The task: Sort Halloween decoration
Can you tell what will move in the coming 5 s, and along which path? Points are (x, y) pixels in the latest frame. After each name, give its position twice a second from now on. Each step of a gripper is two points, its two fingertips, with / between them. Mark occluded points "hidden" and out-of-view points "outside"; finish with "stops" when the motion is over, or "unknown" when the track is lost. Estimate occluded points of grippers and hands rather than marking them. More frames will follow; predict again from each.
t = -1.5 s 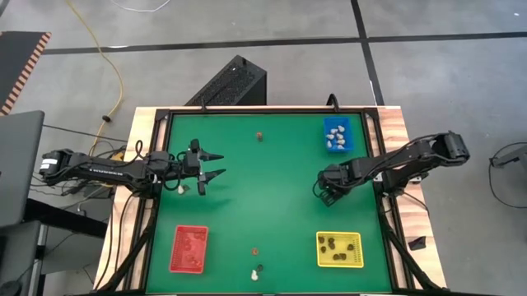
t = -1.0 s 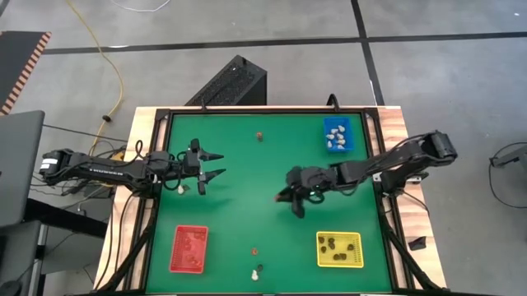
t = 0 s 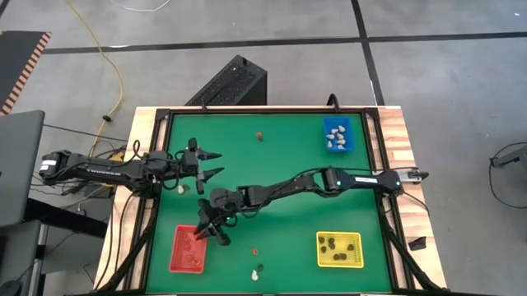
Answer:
white ghost figurine: hidden hidden hidden hidden hidden (202, 153) (225, 171) (235, 178) hidden hidden hidden
robot's left gripper: (221, 155)/(224, 167) (213, 151)/(218, 161) (198, 150)/(204, 158) (195, 149)/(201, 156) (194, 152)/(200, 159) (198, 155)/(199, 157) (223, 163)/(223, 163) (235, 177)/(235, 181) (241, 177)/(239, 188) (240, 174)/(236, 183) (239, 177)/(236, 183)
robot's right gripper: (197, 239)/(195, 235) (234, 221)/(230, 212) (283, 189)/(281, 181) (306, 179)/(305, 171) (310, 177)/(308, 168) (309, 177)/(308, 168) (311, 178)/(310, 170) stops

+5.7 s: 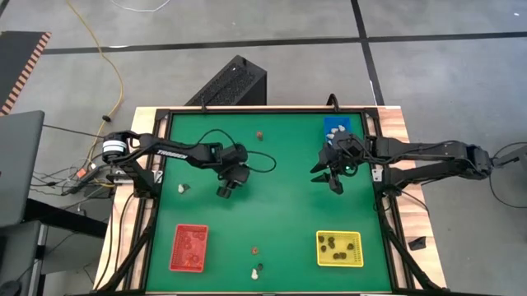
white ghost figurine: hidden hidden (237, 182) (246, 178) (255, 175) (263, 173) hidden hidden hidden hidden hidden
robot's left gripper: (244, 180)/(242, 186) (248, 176)/(246, 182) (241, 178)/(239, 187) (240, 180)/(238, 189) (238, 181)/(236, 185) (277, 166)/(277, 170) (333, 144)/(334, 148) (338, 134)/(341, 139) (325, 139)/(328, 149) (254, 136)/(256, 145) (236, 146)/(240, 153)
robot's right gripper: (311, 181)/(310, 172) (313, 182)/(312, 173) (313, 181)/(312, 173) (313, 181)/(312, 173) (313, 181)/(312, 173) (310, 176)/(310, 167) (312, 170)/(311, 161) (317, 170)/(316, 160) (317, 171)/(317, 161) (301, 168)/(301, 160) (265, 143)/(269, 138)

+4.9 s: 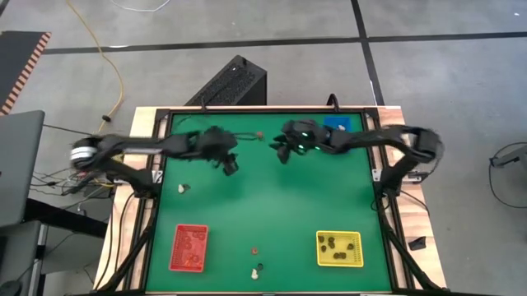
small black figurine: (186, 187) (186, 187) (186, 187) (186, 187) (186, 187) hidden hidden hidden hidden hidden (293, 203)
robot's left gripper: (233, 146)/(237, 153) (222, 142)/(226, 150) (219, 145)/(224, 153) (217, 147)/(221, 154) (202, 168)/(206, 174) (186, 182)/(191, 188) (186, 183)/(190, 189) (182, 185)/(187, 191) (183, 188)/(185, 191) (240, 172)/(240, 176) (300, 211)/(299, 214)
robot's right gripper: (270, 146)/(274, 140) (257, 140)/(263, 136) (258, 135)/(263, 132) (260, 140)/(265, 136) (267, 147)/(269, 140) (284, 156)/(286, 149) (290, 157)/(292, 150) (290, 158)/(292, 151) (293, 159)/(295, 153) (306, 174)/(307, 166) (319, 184)/(319, 176)

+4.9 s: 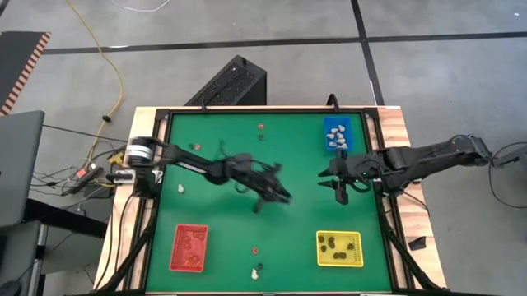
small black figurine: (289, 200) (307, 215) (326, 231) (344, 247) stops
robot's left gripper: (289, 197)/(288, 200) (338, 247)/(336, 251) (342, 243)/(337, 253) (288, 216)/(284, 226) (235, 165)/(236, 175) (201, 143)/(206, 149) (197, 144)/(202, 150) (196, 146)/(200, 151) (199, 145)/(201, 148) (200, 147)/(203, 150) (209, 150)/(211, 153)
robot's right gripper: (318, 184)/(318, 176) (332, 189)/(331, 181) (338, 195)/(336, 187) (335, 191)/(334, 182) (324, 187)/(324, 179) (310, 187)/(310, 179) (309, 187)/(309, 179) (309, 187)/(309, 179) (309, 189)/(310, 180) stops

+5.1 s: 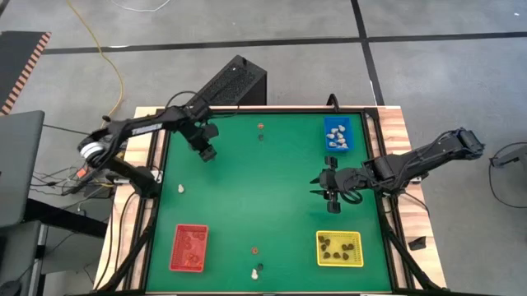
robot's left gripper: (213, 156)/(214, 158) (200, 214)/(201, 217) (192, 242)/(194, 248) (196, 239)/(198, 249) (247, 229)/(242, 241) (261, 245)/(253, 255) (259, 247)/(251, 257) (258, 250)/(252, 257) (255, 249)/(252, 252) (223, 245)/(222, 250) (203, 238)/(204, 244)
robot's right gripper: (310, 192)/(310, 183) (310, 192)/(310, 183) (309, 191)/(309, 183) (309, 193)/(309, 184) (306, 193)/(306, 185) (305, 199)/(305, 191) stops

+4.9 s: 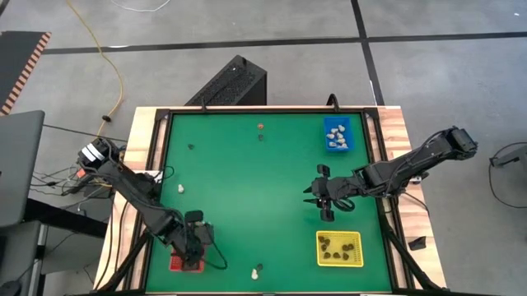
white ghost figurine: (180, 189) (180, 189) hidden hidden hidden hidden hidden (251, 183) (283, 163) (322, 139) (334, 132)
robot's left gripper: (206, 244)/(205, 250) (194, 232)/(195, 243) (183, 188)/(188, 196) (173, 185)/(179, 191) (177, 189)/(183, 194) (179, 188)/(185, 194) (182, 190)/(184, 192) (224, 189)/(225, 192) (284, 168)/(285, 171) (328, 133)/(329, 135) (335, 131)/(337, 136)
robot's right gripper: (304, 201)/(304, 193) (304, 201)/(303, 193) (303, 200)/(303, 192) (305, 200)/(304, 192) (305, 200)/(305, 192) (305, 200)/(305, 192) (305, 200)/(305, 192) (306, 200)/(306, 192) (311, 187)/(312, 178) (326, 165)/(328, 156) (330, 155)/(333, 147)

